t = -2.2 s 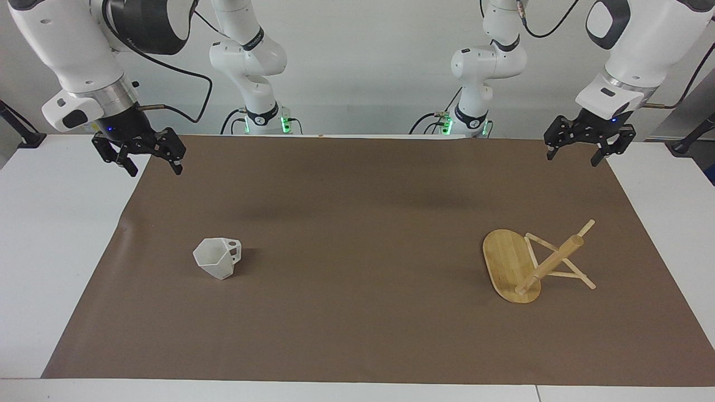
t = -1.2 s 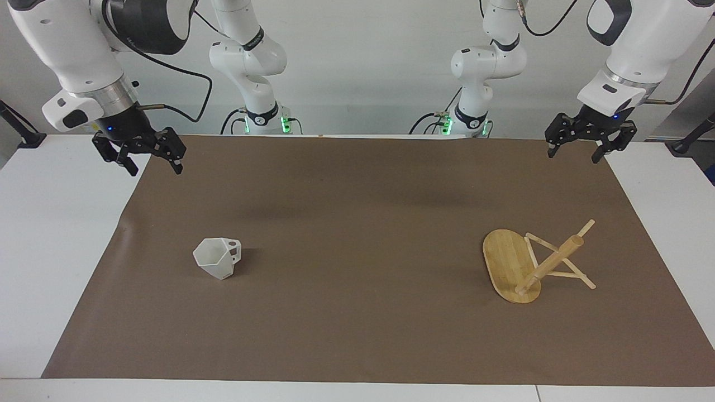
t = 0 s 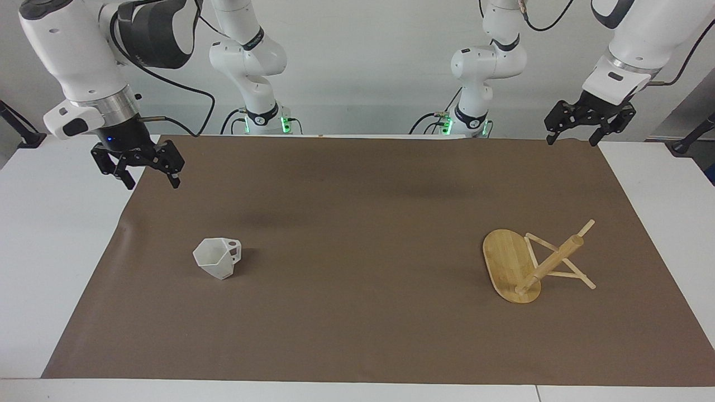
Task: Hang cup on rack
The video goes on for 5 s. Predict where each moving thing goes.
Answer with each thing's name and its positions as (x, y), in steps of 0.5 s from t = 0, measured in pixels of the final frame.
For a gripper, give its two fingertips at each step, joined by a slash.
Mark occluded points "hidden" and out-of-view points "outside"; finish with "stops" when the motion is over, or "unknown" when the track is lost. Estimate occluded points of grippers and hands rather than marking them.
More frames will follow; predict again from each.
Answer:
robot's right gripper: (132, 188)/(174, 186) (137, 195)/(178, 192) (156, 228)/(194, 226) (164, 249)/(201, 248) (175, 263)/(211, 260) (179, 265)/(214, 261) (186, 267)/(209, 264) (195, 267)/(201, 266) (197, 266)/(199, 266) (194, 261)/(196, 260) (191, 240)/(193, 239)

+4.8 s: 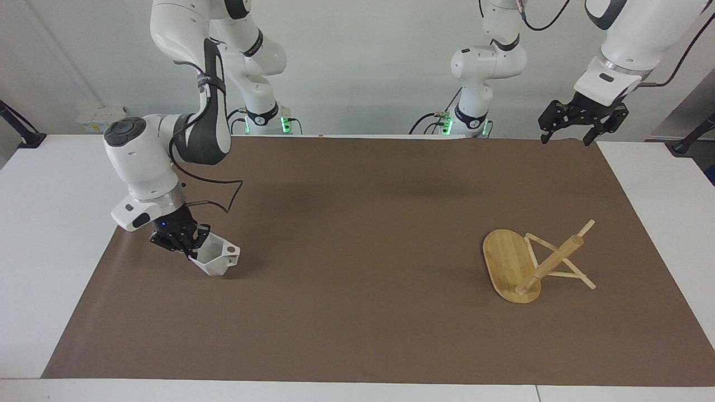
white faceted cup: (214, 254) (212, 239) (312, 181) (358, 162) (390, 143) (425, 117) (426, 119) (430, 116) (439, 111) (446, 110) (446, 113)
robot's left gripper: (546, 140)/(586, 142) (546, 140)/(586, 142) (548, 140)/(588, 141) (542, 131)/(581, 137) (508, 134)/(541, 154) (490, 132)/(516, 159) (484, 129)/(507, 158) (459, 123)/(477, 154) (444, 119)/(457, 150) (451, 114)/(463, 145) (456, 111)/(467, 143)
robot's right gripper: (188, 249)/(190, 249) (228, 212)/(230, 211) (291, 191)/(292, 190) (358, 164)/(359, 163) (394, 142)/(396, 141) (405, 133)/(407, 131) (405, 134)/(407, 133) (414, 129)/(416, 128) (426, 124)/(427, 123) stops

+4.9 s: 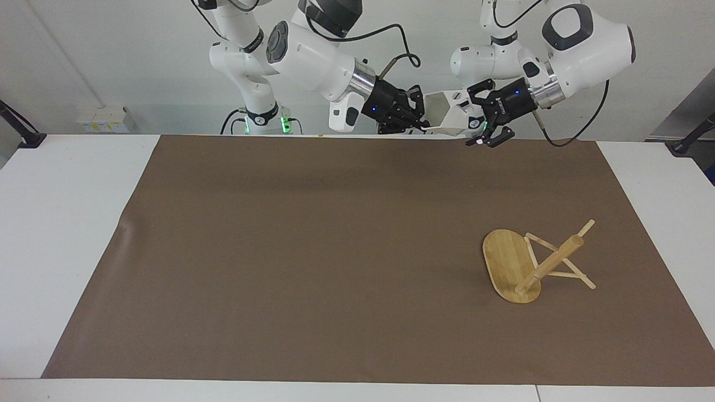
white faceted cup: (446, 113) (446, 115) (445, 118) (445, 118) (444, 120) (444, 121) (446, 126) (455, 145) (471, 175) (481, 199) (494, 225)
robot's left gripper: (456, 112)/(468, 143) (459, 110)/(472, 142) (459, 113)/(473, 145) (451, 113)/(465, 145) (445, 117)/(456, 142) (443, 118)/(454, 141) (444, 121)/(455, 144) (456, 135)/(470, 156) (468, 161)/(489, 177) (473, 185)/(497, 196) (481, 211)/(505, 220)
robot's right gripper: (426, 128)/(428, 127) (426, 131)/(427, 130) (424, 133)/(426, 132) (424, 134)/(425, 133) (423, 135)/(425, 134) (423, 136)/(424, 135) (416, 140)/(431, 128) (397, 158)/(428, 134) (315, 206)/(352, 191) (198, 223)/(237, 221) (137, 209)/(178, 208)

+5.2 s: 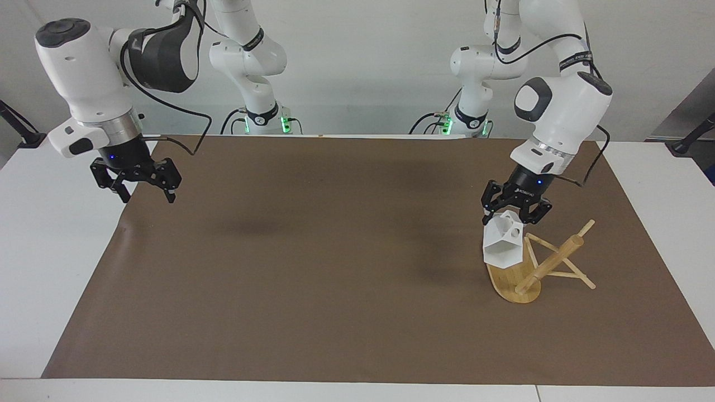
white faceted cup: (503, 239) (504, 244) (511, 247) (521, 251) (525, 254) (532, 259) stops
robot's left gripper: (486, 222)/(511, 230) (491, 230)/(514, 237) (491, 232)/(512, 239) (500, 236)/(518, 242) (510, 241)/(525, 245) (506, 233)/(531, 240) (517, 209)/(551, 218) (509, 179)/(545, 183) (504, 159)/(542, 162) (516, 153)/(556, 154) (525, 155)/(564, 155)
robot's right gripper: (129, 201)/(171, 201) (126, 178)/(168, 179) (128, 165)/(170, 165) stops

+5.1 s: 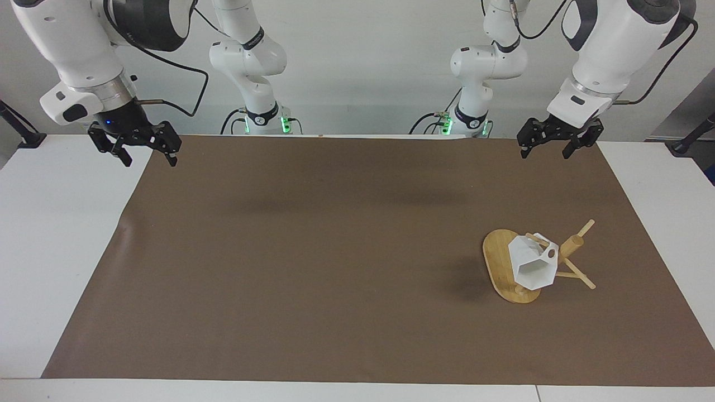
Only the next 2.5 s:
robot's left gripper: (526, 155)/(565, 155) (539, 154)/(578, 152) (544, 150)/(583, 149) (549, 150)/(587, 148) stops

